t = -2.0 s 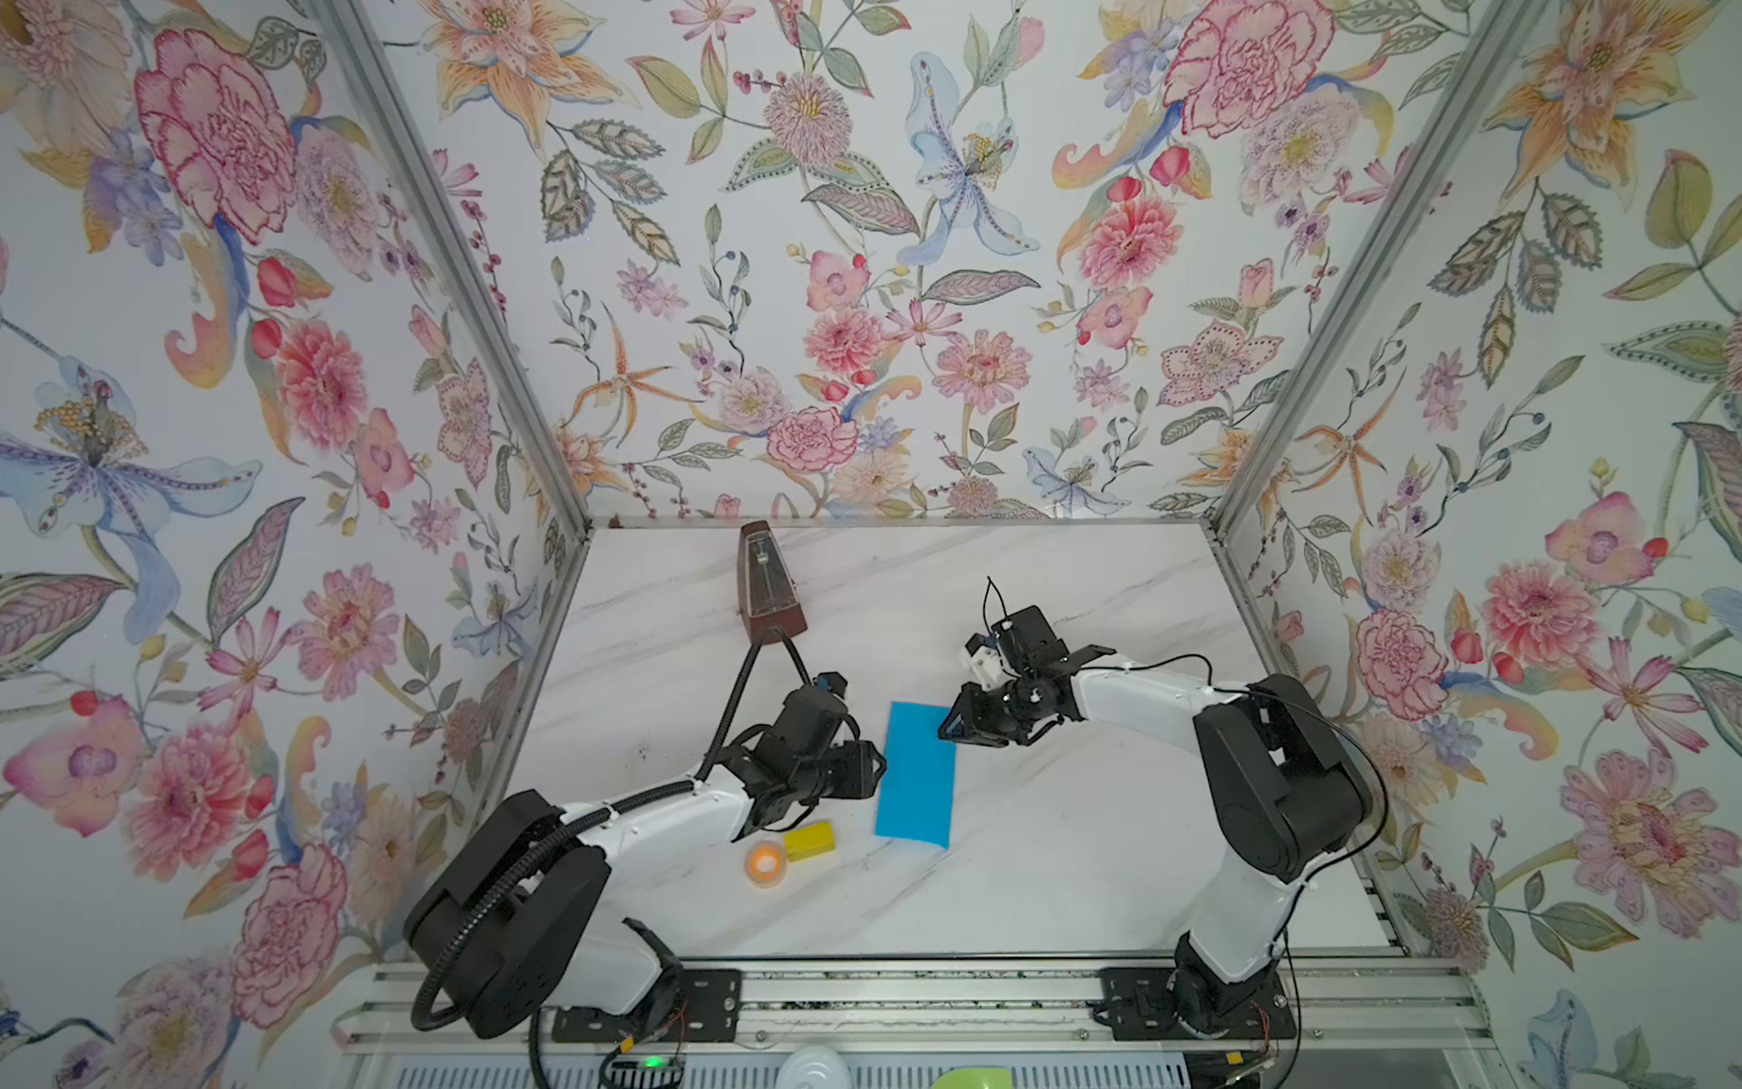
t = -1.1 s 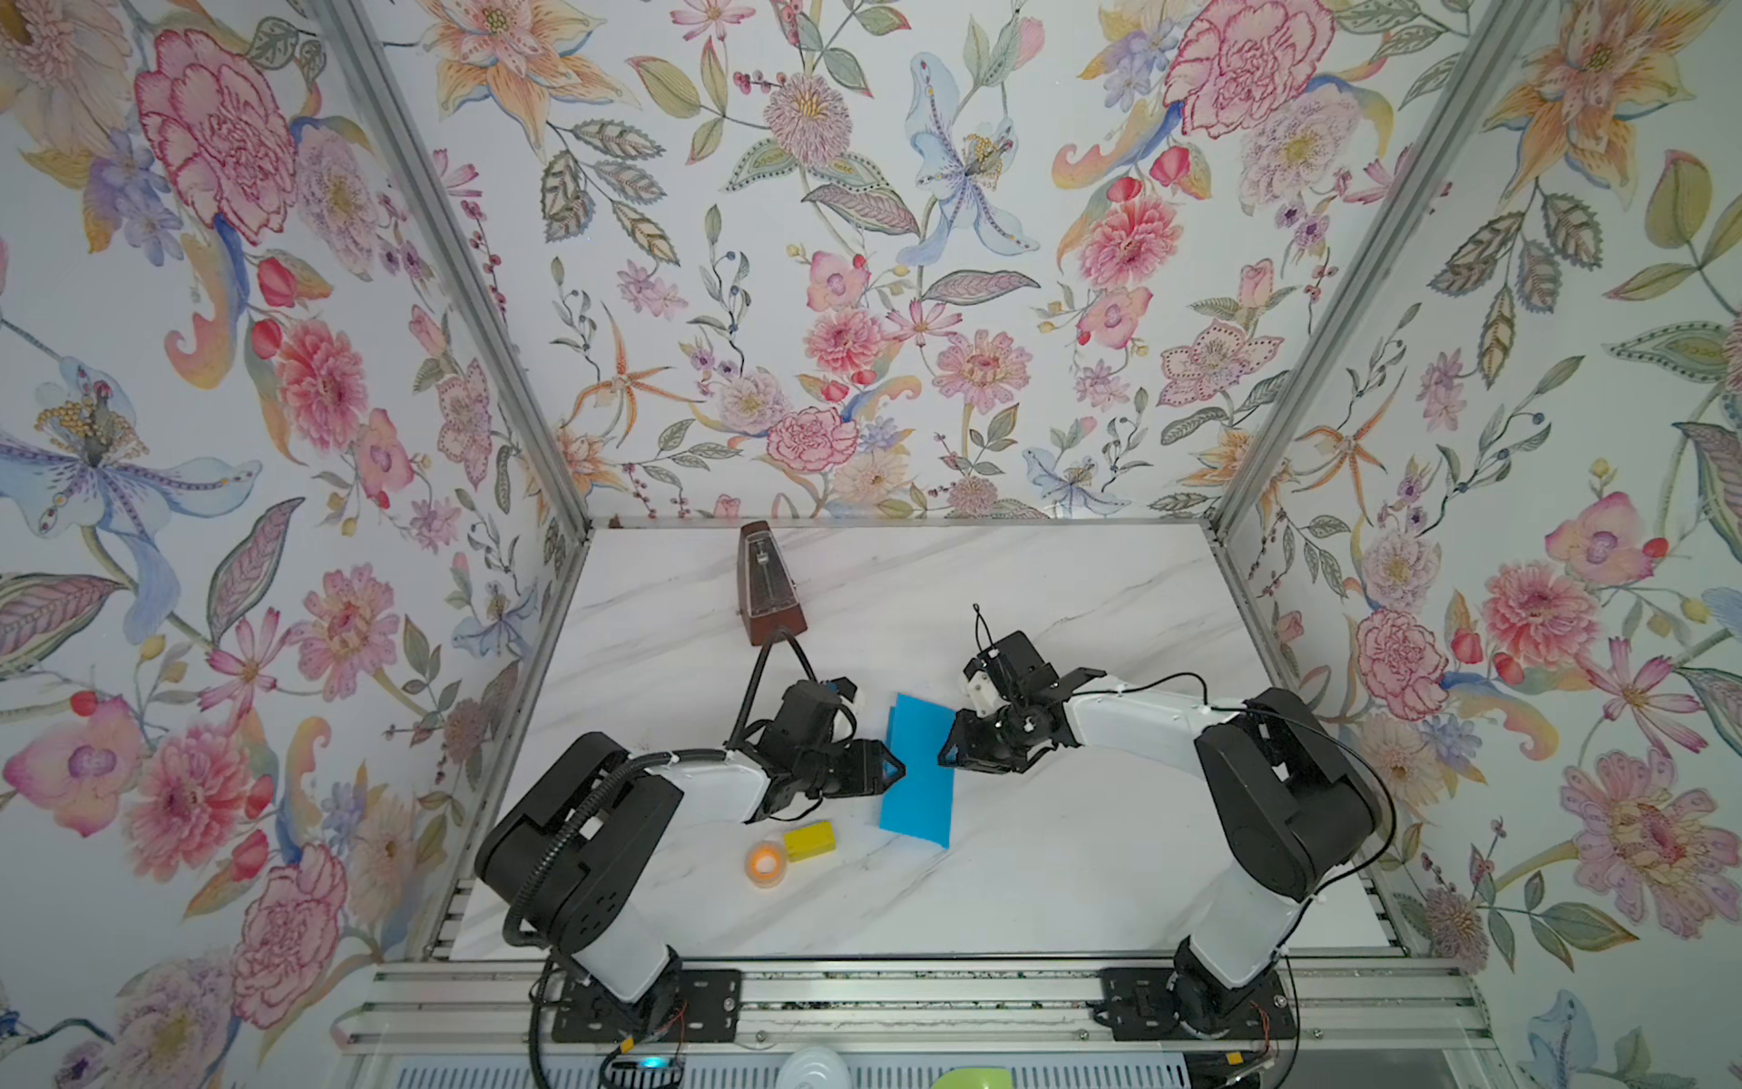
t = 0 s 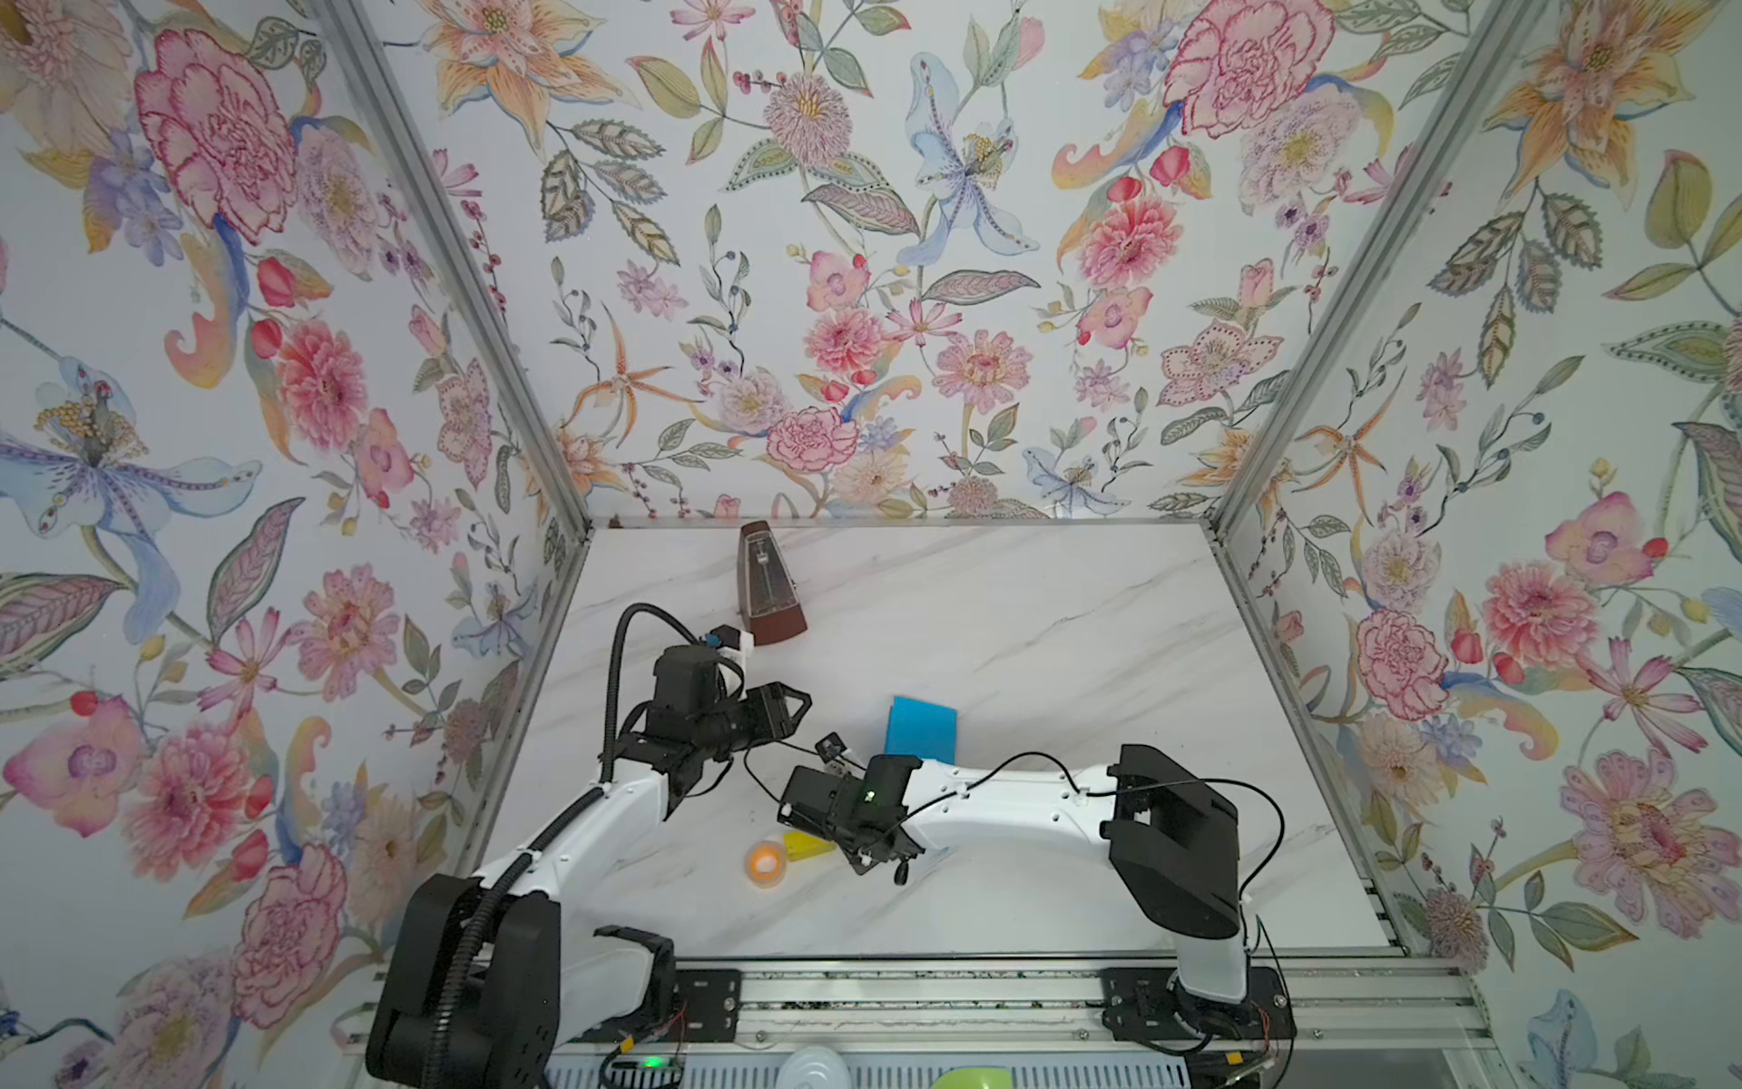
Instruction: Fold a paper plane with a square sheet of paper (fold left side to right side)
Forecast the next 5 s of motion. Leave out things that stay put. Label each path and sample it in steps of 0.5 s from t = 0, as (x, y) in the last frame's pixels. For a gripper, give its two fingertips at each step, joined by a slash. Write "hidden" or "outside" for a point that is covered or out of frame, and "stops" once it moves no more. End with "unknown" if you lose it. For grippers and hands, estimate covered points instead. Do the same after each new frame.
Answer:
blue paper sheet: (917, 770) (917, 770) (919, 772) (923, 802) (923, 836) (917, 835) (913, 825) (915, 822) stops
robot's left gripper: (781, 709)/(809, 700) (779, 721)/(807, 712) (779, 721)/(807, 712) (797, 722)/(816, 716) (869, 752)/(879, 751) (899, 757)/(902, 757) (914, 779)/(915, 779) (905, 798)/(905, 798) stops
robot's right gripper: (866, 830)/(897, 808) (883, 831)/(901, 816) (893, 820)/(893, 820) (908, 862)/(908, 862) (902, 907)/(902, 907) (920, 902)/(920, 902) (912, 902)/(912, 902) (912, 883)/(912, 883) (922, 855)/(922, 855) (931, 839)/(931, 839) (939, 835)/(939, 835)

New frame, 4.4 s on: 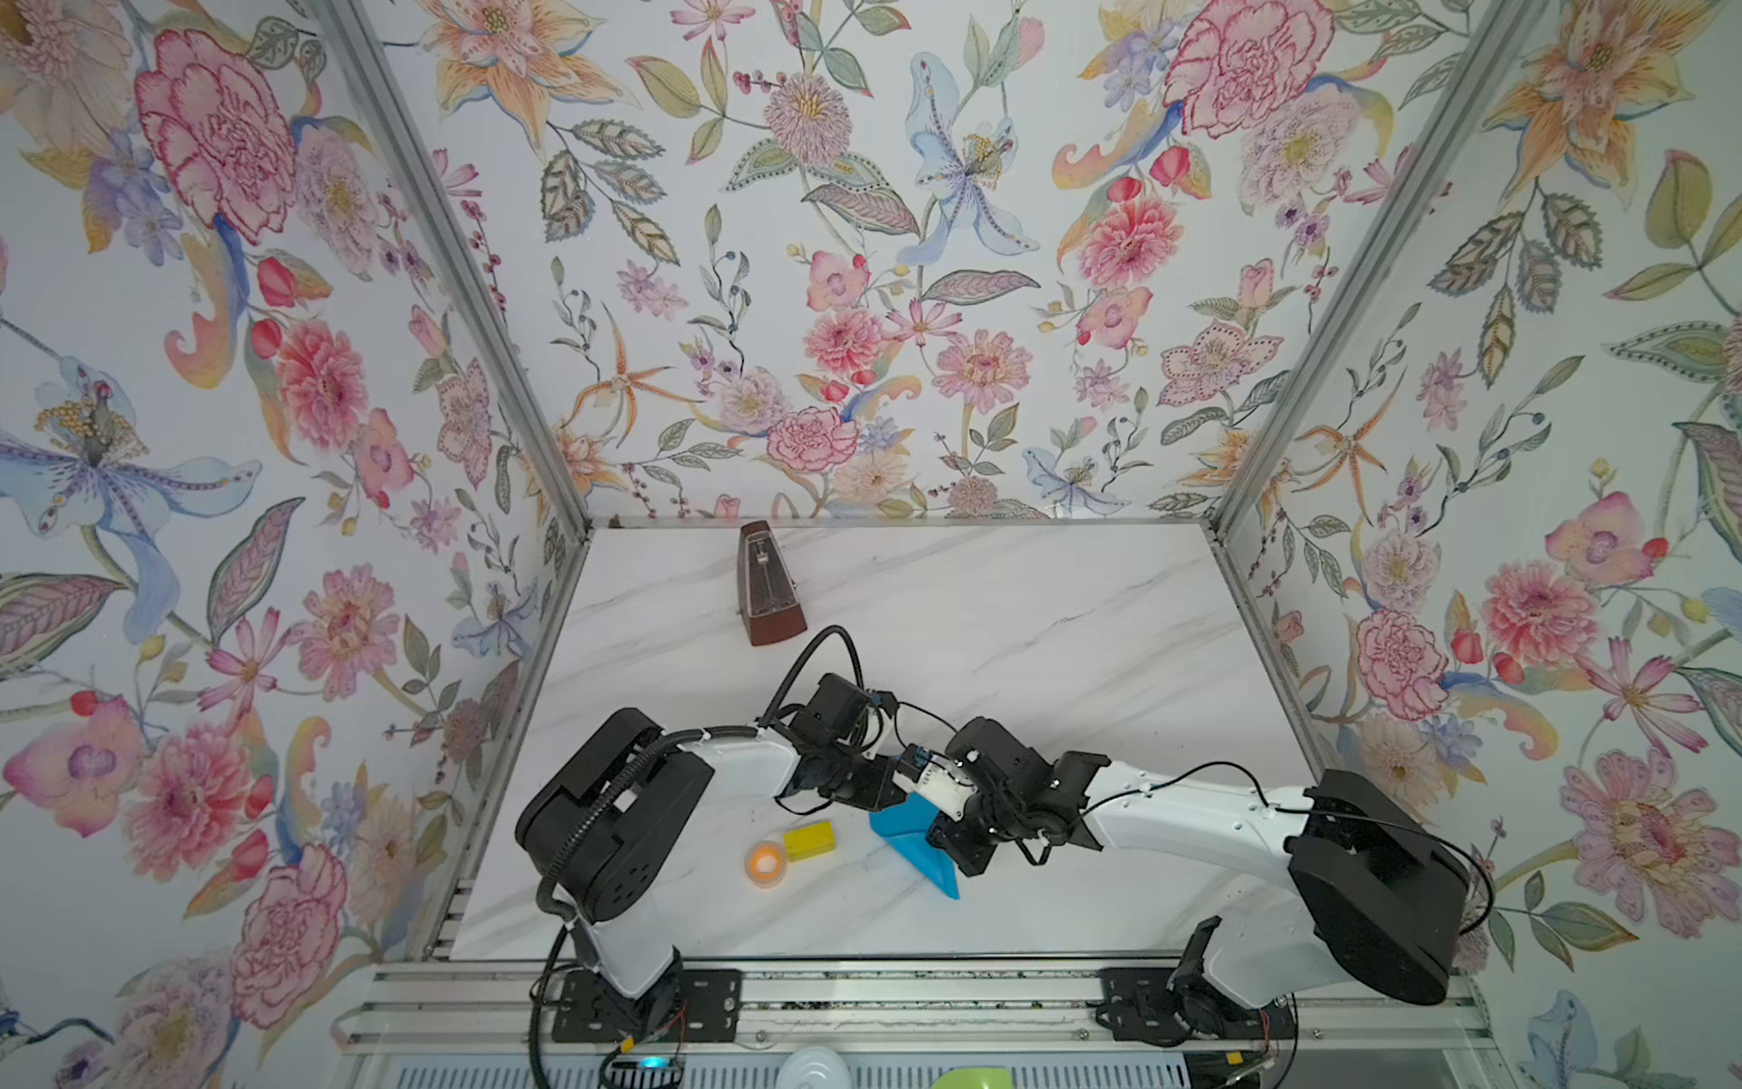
robot's left gripper: (904, 798)/(904, 798) (901, 797)/(901, 798) (896, 789)/(897, 789) (901, 785)/(901, 785) (899, 780)/(899, 781) (908, 751)/(911, 751) (917, 779)/(917, 779) stops

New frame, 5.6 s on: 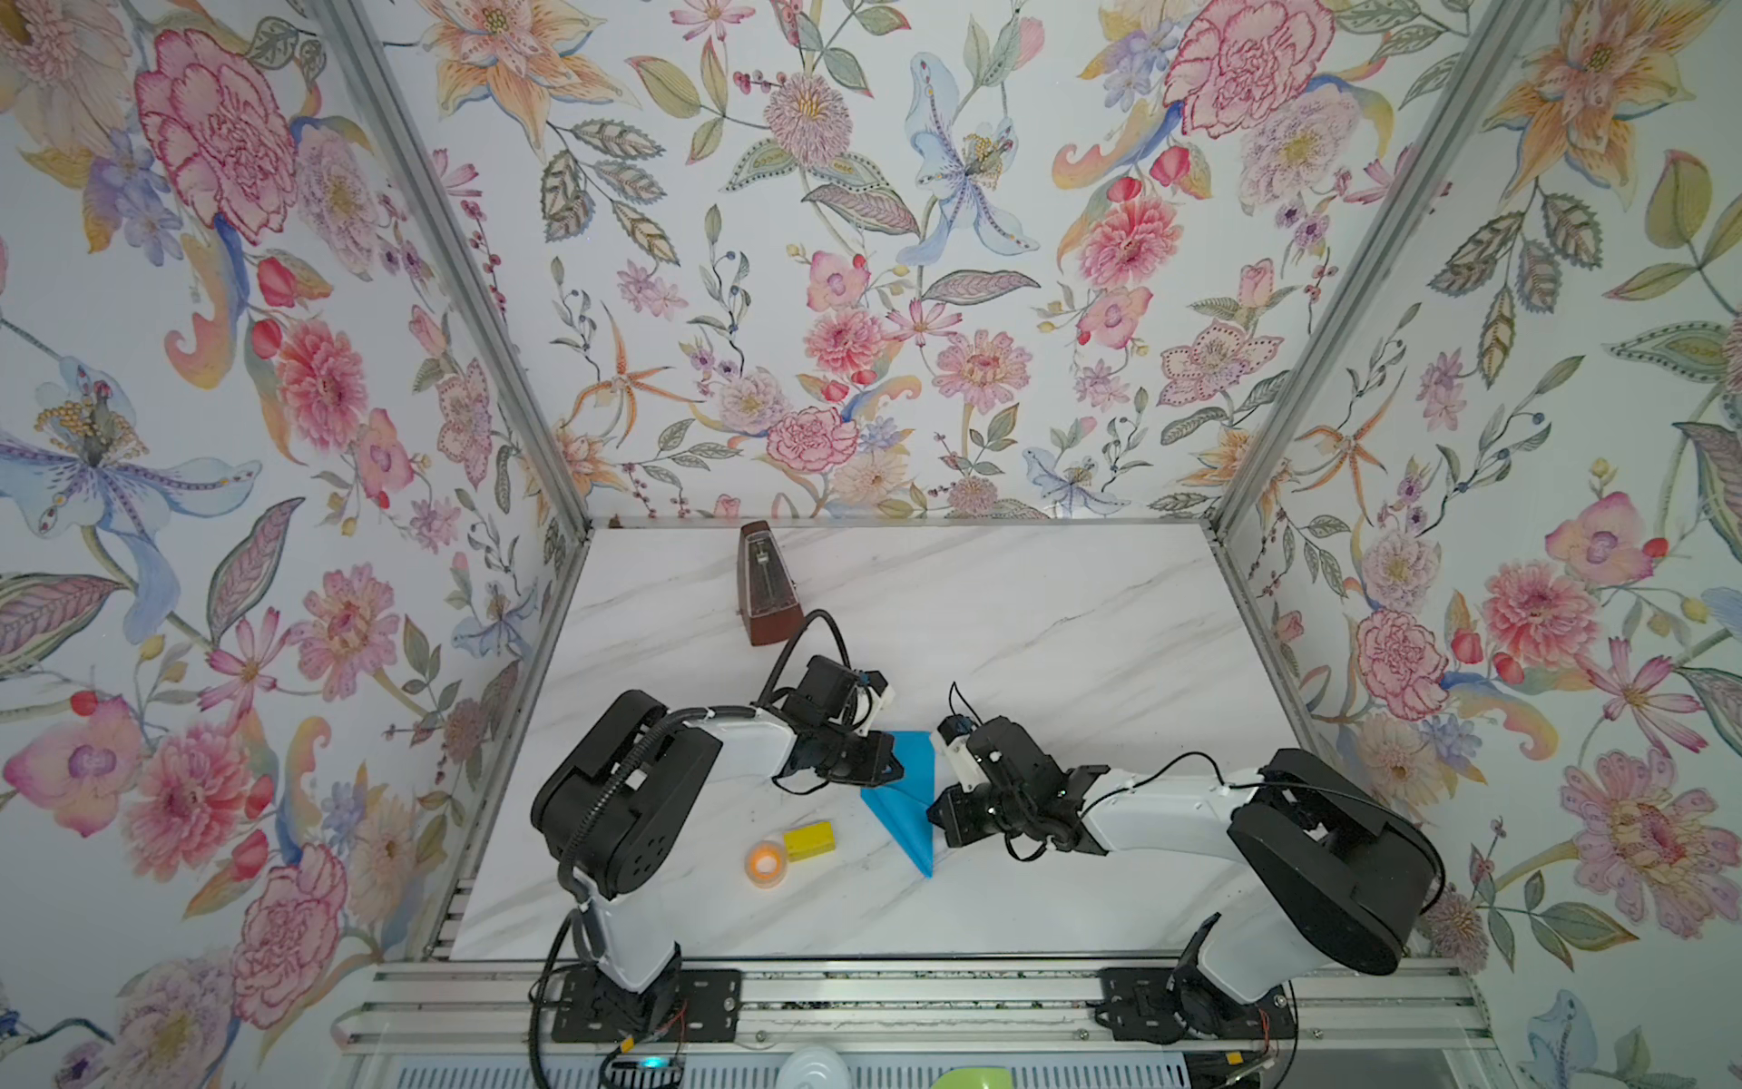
robot's left gripper: (901, 772)/(901, 772) (914, 773)/(917, 774) (903, 811)/(905, 811) (889, 820)/(889, 820) (891, 819)/(891, 819) (902, 819)/(902, 819) (903, 820)/(903, 820) (895, 817)/(895, 817) (904, 792)/(904, 792) stops

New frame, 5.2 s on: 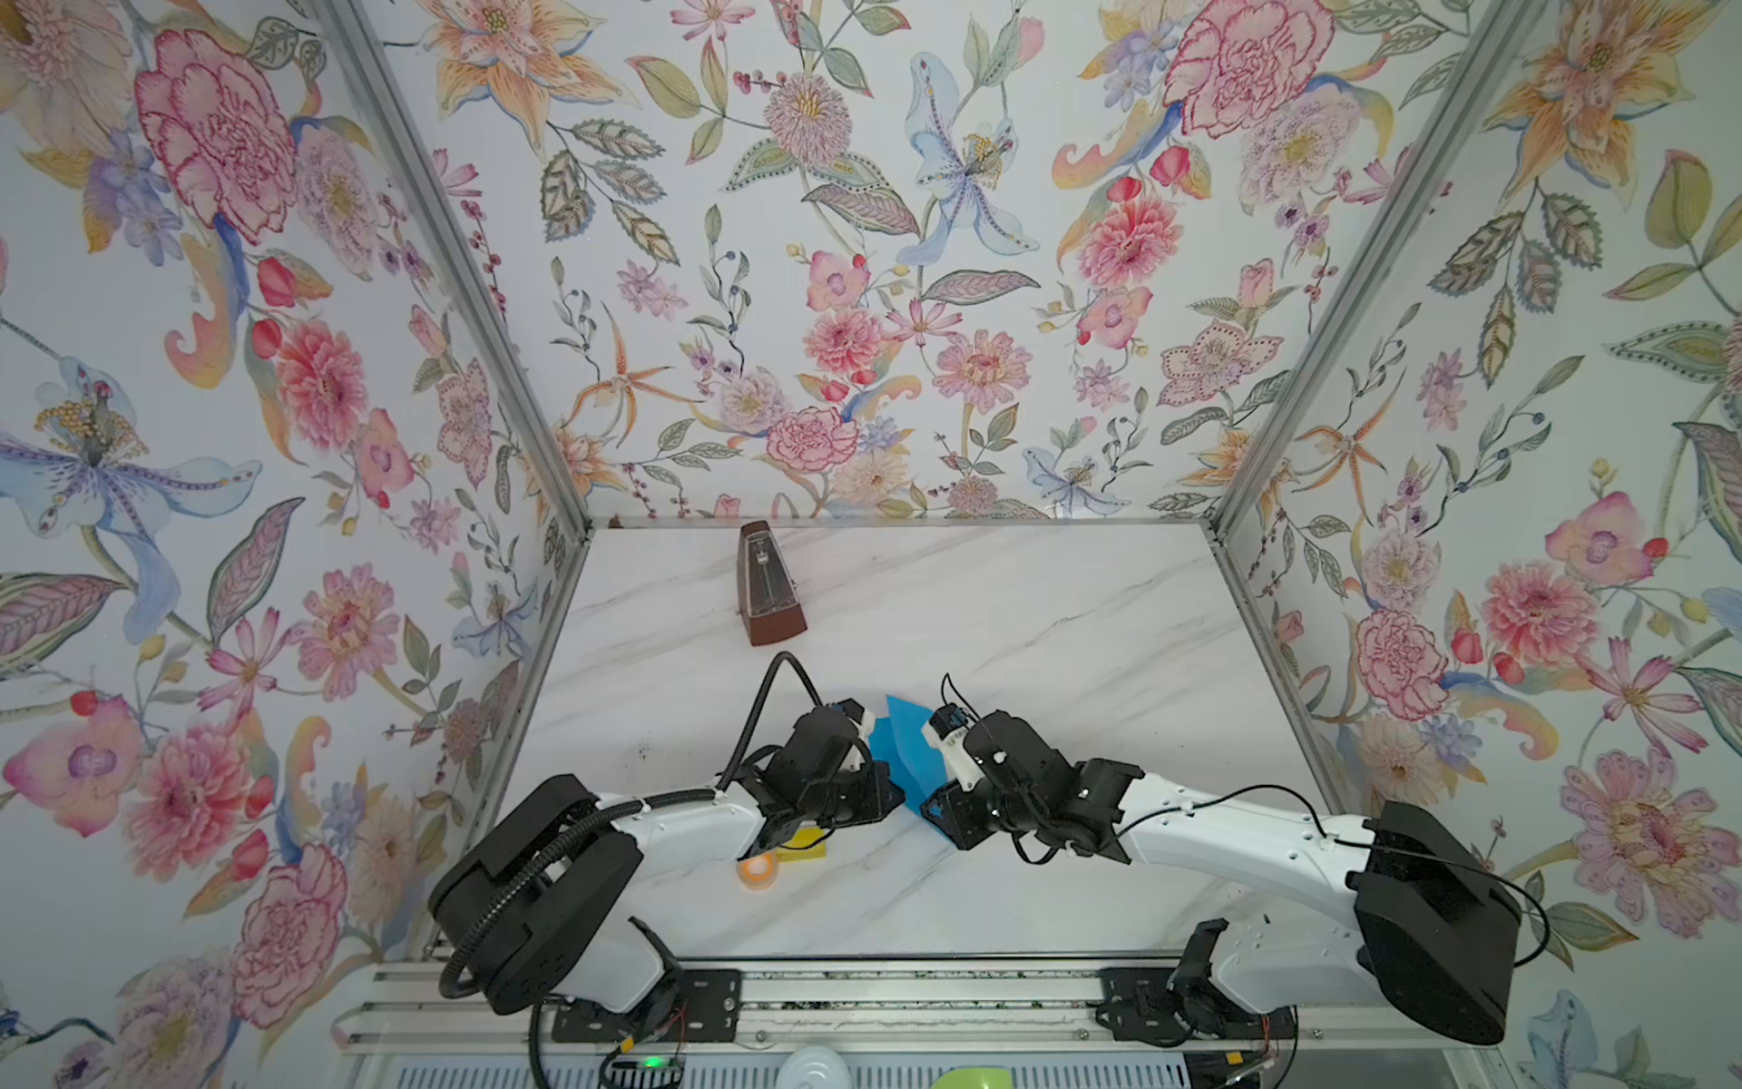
blue paper sheet: (912, 768) (915, 765) (914, 765) (912, 765) (912, 766) (915, 770) (917, 769) (912, 784) (904, 803) stops
robot's left gripper: (902, 796)/(902, 796) (901, 796)/(901, 796) (900, 795)/(900, 795) (862, 762)/(864, 762) (904, 715)/(906, 715) (900, 751)/(901, 751) (901, 749)/(902, 749) (906, 761)/(907, 761) stops
robot's right gripper: (922, 811)/(936, 803) (931, 808)/(945, 800) (944, 806)/(952, 801) (932, 805)/(942, 798) (925, 800)/(929, 798) (922, 796)/(930, 792) (924, 792)/(926, 791) (896, 802)/(896, 802) (899, 814)/(900, 814) (911, 810)/(911, 810) (916, 815)/(916, 814)

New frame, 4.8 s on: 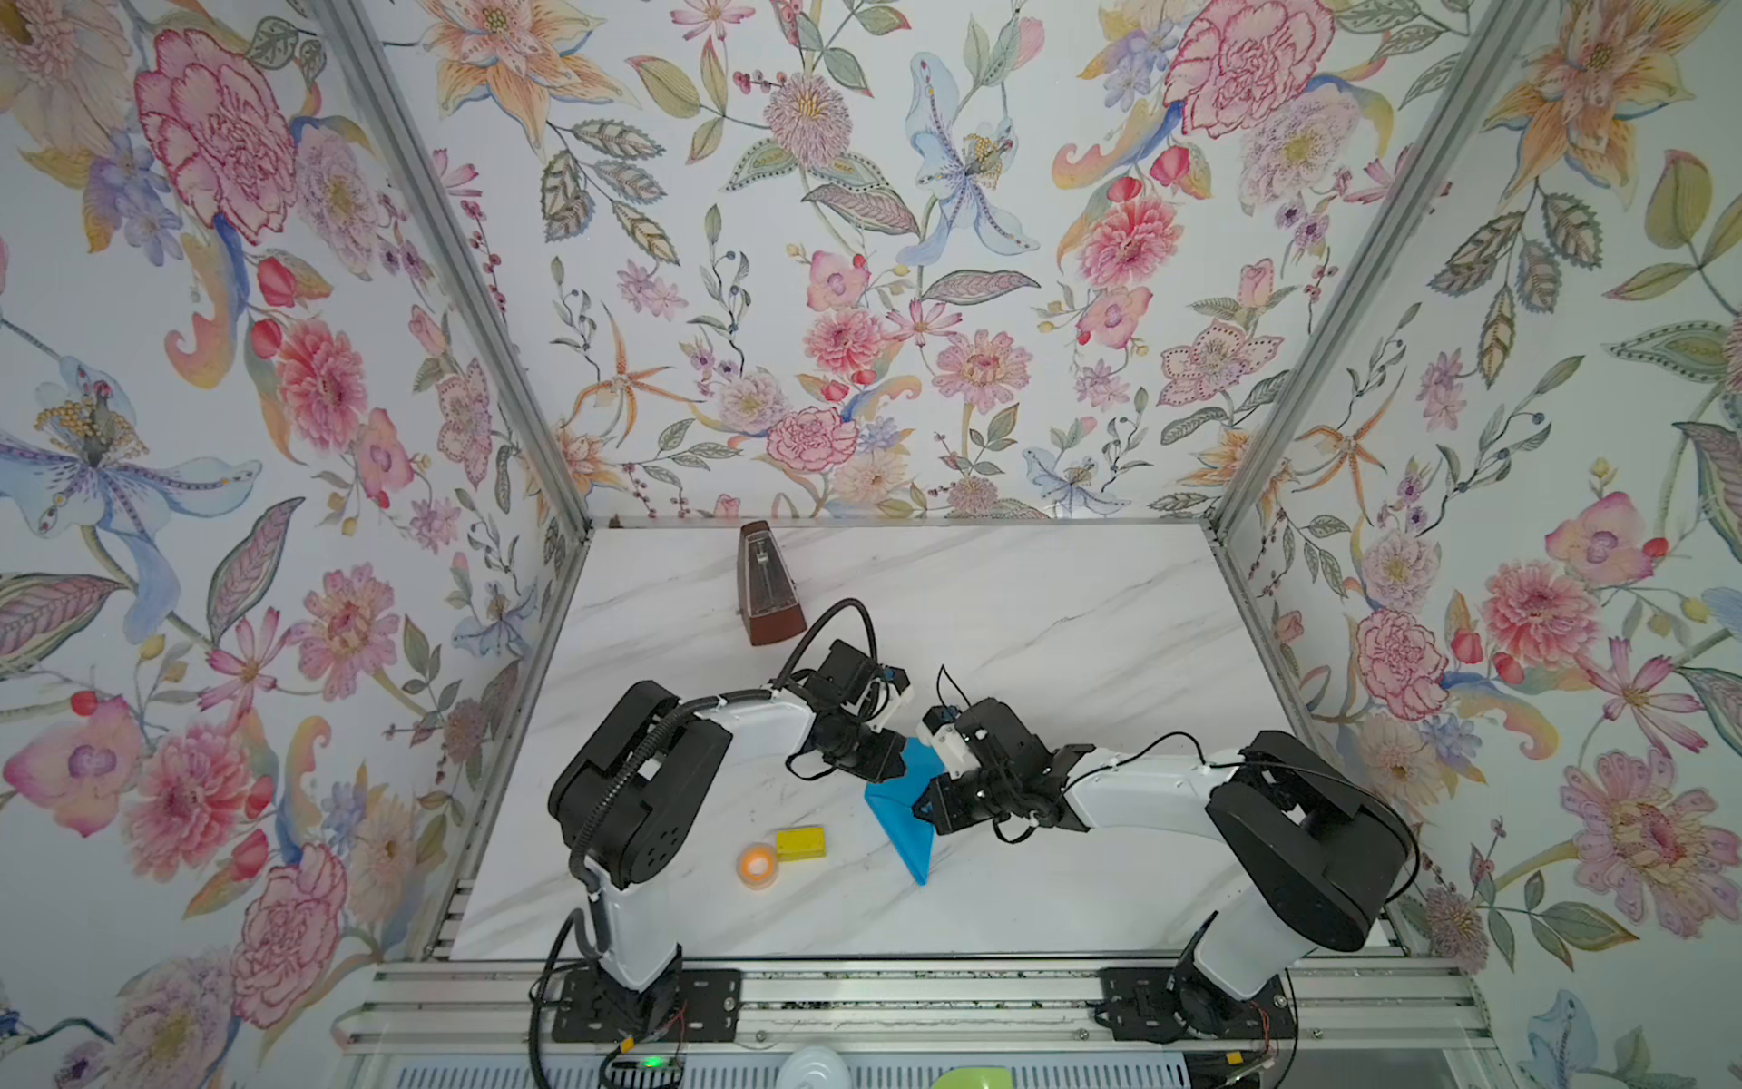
robot's left gripper: (903, 772)/(903, 772) (903, 773)/(903, 773) (902, 773)/(902, 773) (902, 773)/(902, 773) (901, 773)/(901, 773) (894, 771)/(897, 772) (903, 821)/(906, 822) (896, 835)/(897, 835) (904, 833)/(905, 833) (927, 826)/(927, 826) (929, 824)/(930, 824)
robot's right gripper: (913, 811)/(914, 810) (915, 816)/(916, 816) (913, 815)/(914, 814) (914, 816)/(914, 816) (917, 817)/(917, 817) (915, 816)/(915, 816) (914, 816)/(914, 816) (914, 816)/(914, 816) (912, 807)/(916, 806) (941, 788)/(956, 789) (936, 822)/(936, 822)

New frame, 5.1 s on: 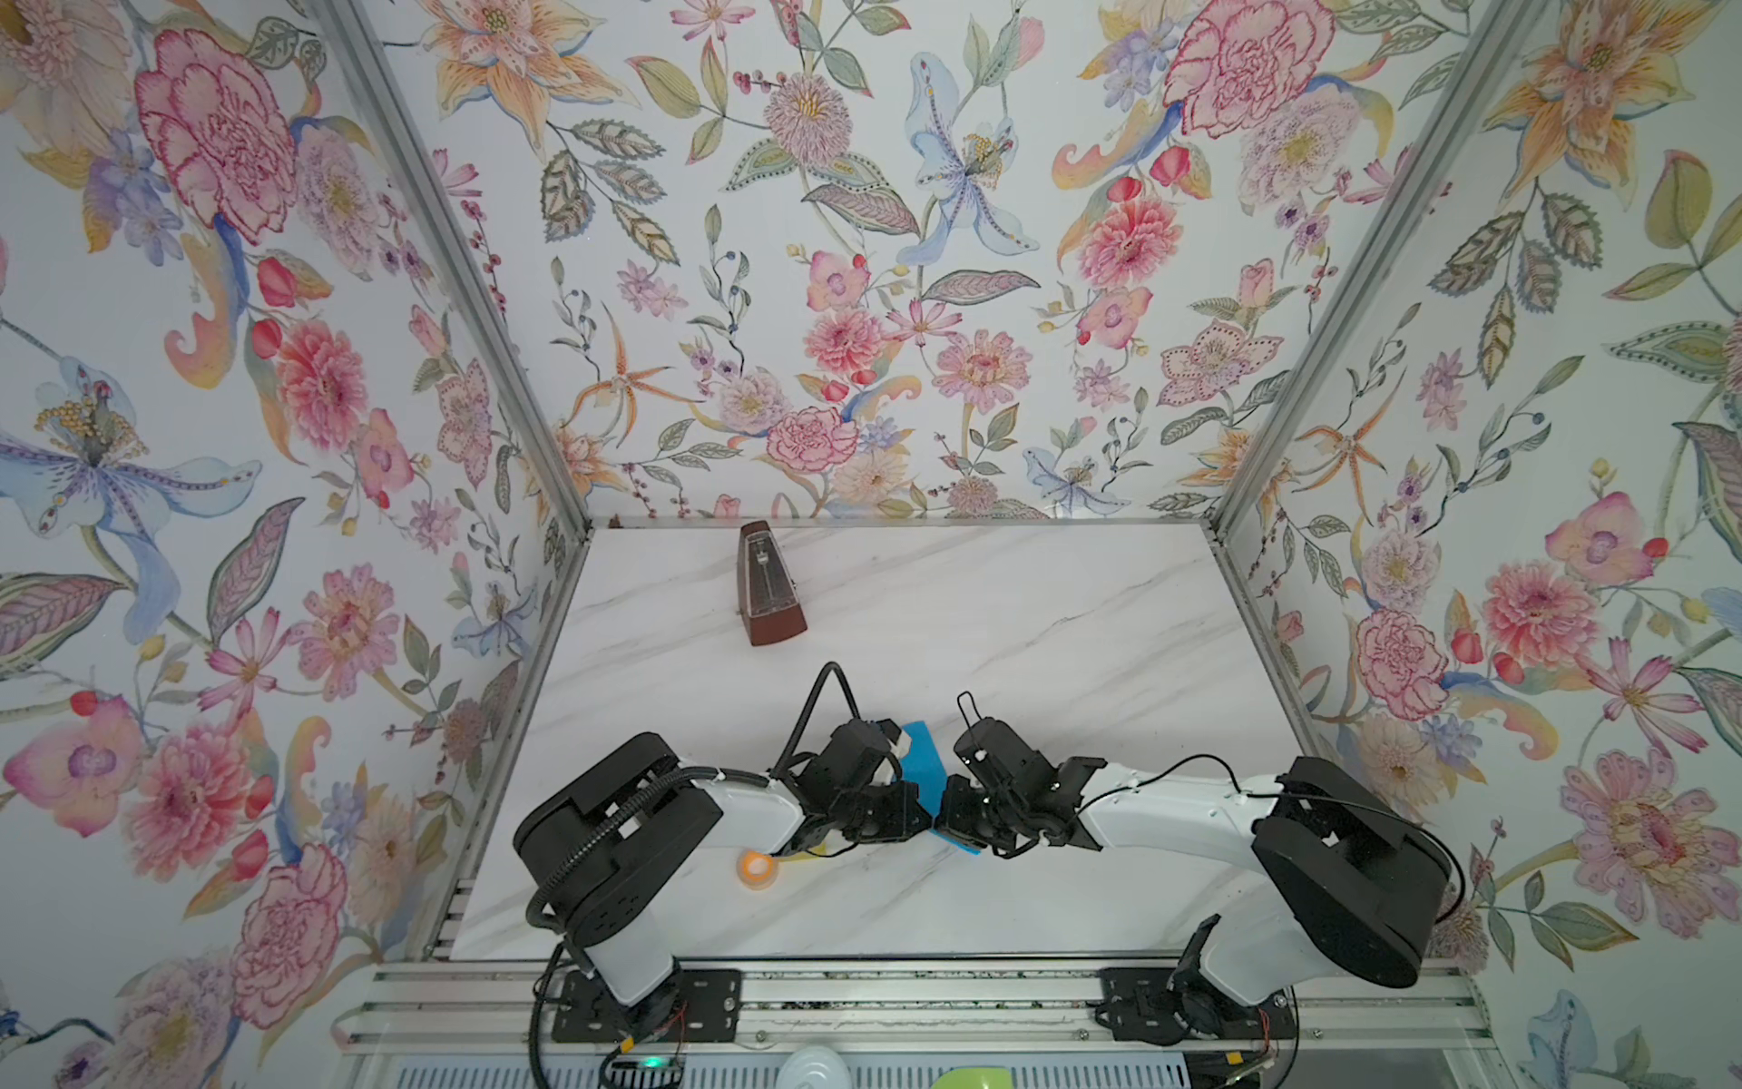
blue paper sheet: (931, 784) (931, 784) (917, 781) (917, 781) (904, 775) (897, 771) (896, 773) (898, 775) (905, 778) (922, 781) (928, 788)
robot's left gripper: (929, 824)/(930, 824) (929, 824)/(929, 824) (916, 806)/(918, 806) (917, 819)/(917, 819) (876, 803)/(876, 803) (836, 794)/(836, 794) (895, 806)/(895, 806) (893, 804)/(893, 804) (892, 805)/(892, 805) (901, 804)/(901, 804) (908, 806)/(910, 809)
robot's right gripper: (936, 824)/(936, 824) (935, 826)/(935, 826) (925, 821)/(925, 821) (925, 821)/(925, 821) (924, 820)/(924, 820) (922, 820)/(922, 820) (915, 818)/(915, 818) (923, 827)/(923, 827) (951, 853)/(951, 853) (980, 858)/(980, 858) (978, 819)/(990, 825)

